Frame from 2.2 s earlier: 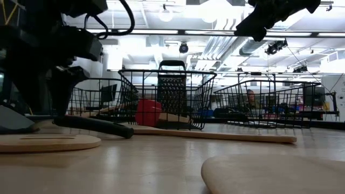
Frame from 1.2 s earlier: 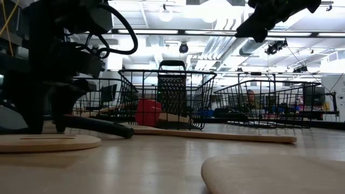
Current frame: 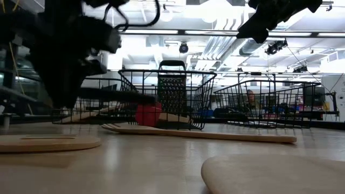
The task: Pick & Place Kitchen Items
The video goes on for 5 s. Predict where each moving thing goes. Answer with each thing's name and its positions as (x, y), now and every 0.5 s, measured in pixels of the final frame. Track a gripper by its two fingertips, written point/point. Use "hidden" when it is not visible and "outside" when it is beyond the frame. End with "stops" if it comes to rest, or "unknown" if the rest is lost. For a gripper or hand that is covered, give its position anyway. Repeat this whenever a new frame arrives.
grey spatula with black handle: (67, 98) (92, 53) (112, 22) (144, 10) (155, 5) (162, 7) (163, 12) (163, 14) (163, 14) (163, 14) (163, 19)
robot's left gripper: (70, 106)/(65, 105) (106, 63)/(103, 59) (138, 25)/(136, 19) (169, 3)/outside outside outside (171, 4)/(174, 6) (172, 4)/(174, 7) (172, 5)/(175, 7) stops
robot's right gripper: (239, 31)/(237, 36) (240, 30)/(238, 35) (241, 27)/(238, 32) (238, 27)/(235, 32) (229, 1)/(225, 8) outside outside outside outside outside outside

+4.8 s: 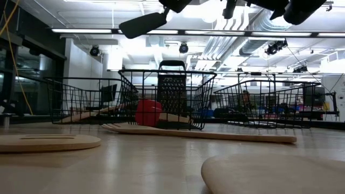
grey spatula with black handle: (163, 14) (163, 26) (172, 43) (174, 54) (171, 59) (171, 71) (165, 85) (162, 95) (165, 100) stops
black wire basket: (167, 99) (167, 99) (167, 99) (167, 99) (167, 99) (166, 99) (162, 100) stops
red plastic cup: (148, 113) (148, 113) (148, 113) (148, 113) (148, 113) (146, 113) (140, 113) (137, 113) stops
robot's left gripper: (171, 4)/(174, 7) outside/(177, 8) outside/(158, 1) (135, 10)/(144, 12) (136, 10)/(145, 12) (137, 10)/(145, 12) (137, 11)/(145, 12) (137, 11)/(146, 12) (137, 11)/(146, 12) (137, 11)/(147, 11) (131, 13)/(139, 14)
robot's right gripper: outside outside (195, 4)/(195, 5) outside (197, 11)/(196, 12) (200, 18)/(198, 18) (184, 42)/(184, 43) (183, 52)/(182, 57) (184, 60)/(185, 64) (186, 56)/(187, 60) (194, 38)/(193, 43)

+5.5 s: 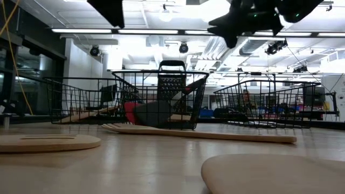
robot's left gripper: (116, 26)/(122, 27) (106, 30)/(110, 29) (106, 30)/(110, 29) (107, 30)/(111, 29) (108, 30)/(112, 28) (119, 27)/(125, 23) (125, 25)/(131, 19) stops
robot's right gripper: (210, 24)/(209, 29) (232, 9)/(230, 15) (268, 6)/(263, 15) (317, 7)/(305, 20) outside/(332, 52) outside outside outside outside outside outside

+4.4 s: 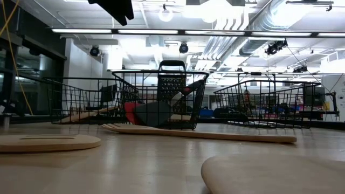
plain wooden spatula: (283, 175) (285, 176) (285, 173) (286, 152) (286, 104) (280, 53) (272, 15) (289, 4) (291, 5) hidden hidden
robot's left gripper: (125, 24)/(131, 19) (125, 24)/(131, 19) (125, 25)/(131, 19) (125, 24)/(131, 19) (126, 24)/(132, 18) (123, 25)/(128, 23) (117, 29)/(121, 30) (138, 35)/(141, 30) (167, 13)/(168, 2) (170, 3)/outside outside
robot's right gripper: outside outside outside outside outside outside (334, 34)/(330, 36) (296, 8)/(295, 10) (286, 2)/(285, 5) outside outside

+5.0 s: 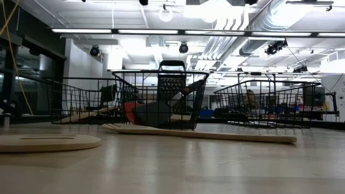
plain wooden spatula: hidden (185, 3) (183, 3) (181, 3) (165, 8) (140, 21) (120, 41) (106, 67) (99, 86) (97, 93) (95, 95)
robot's left gripper: outside outside outside outside outside (137, 19)/(141, 19) (119, 53)/(123, 52) (106, 71)/(109, 71) (99, 90)/(103, 90) (94, 98)/(98, 98) (92, 98)/(96, 99)
robot's right gripper: outside outside outside outside/(182, 2) (204, 7)/(206, 21) (219, 32)/(223, 39) (223, 43)/(227, 48) (222, 45)/(227, 50) stops

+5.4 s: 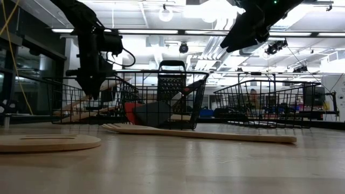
plain wooden spatula: (94, 96) (90, 103) (87, 112) stops
robot's left gripper: (91, 98)/(95, 98) (89, 106)/(93, 107) (89, 107)/(95, 109) (89, 89)/(94, 90) (87, 67)/(93, 67) (92, 46)/(97, 45) (102, 35)/(106, 32) (103, 31)/(106, 28) stops
robot's right gripper: (223, 46)/(228, 51) (223, 47)/(228, 51) (225, 49)/(230, 53) (227, 47)/(231, 54) (235, 30)/(234, 42) (251, 12)/(244, 32) (247, 44)/(239, 64) (231, 79)/(228, 91) (239, 107)/(238, 111) (258, 135)/(258, 135) (265, 138)/(262, 135)

